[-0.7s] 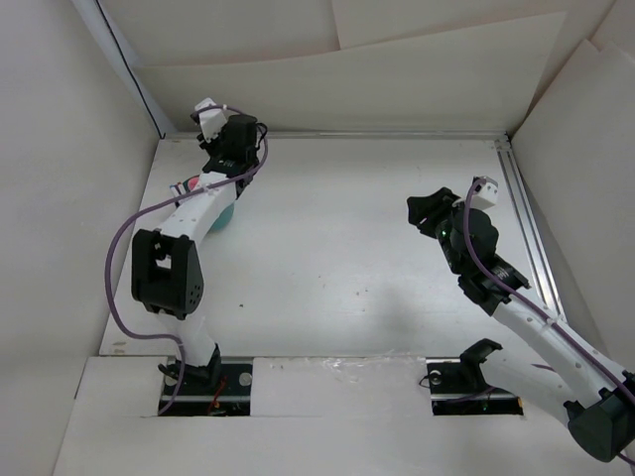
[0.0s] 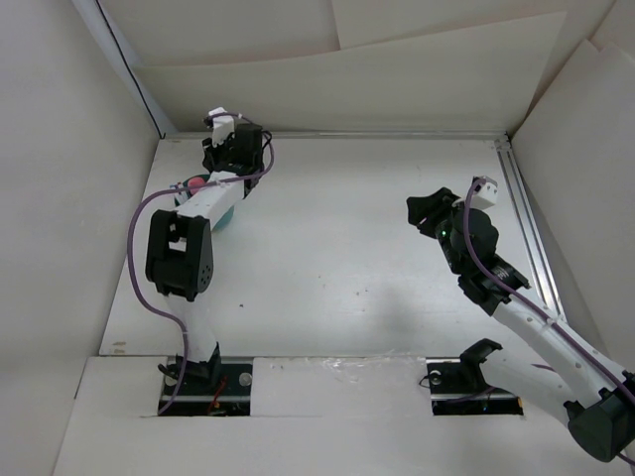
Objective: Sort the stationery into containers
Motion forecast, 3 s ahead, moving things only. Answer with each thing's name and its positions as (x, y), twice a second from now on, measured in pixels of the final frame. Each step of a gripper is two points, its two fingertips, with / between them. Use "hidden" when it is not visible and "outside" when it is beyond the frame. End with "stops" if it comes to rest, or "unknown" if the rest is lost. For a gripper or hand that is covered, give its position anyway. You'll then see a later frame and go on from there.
robot's left gripper: (205, 163)/(211, 160) (201, 160)/(207, 157) (203, 164)/(208, 162) (207, 167)/(212, 165) (206, 170)/(215, 167) (204, 162)/(222, 155) (188, 121)/(225, 96)

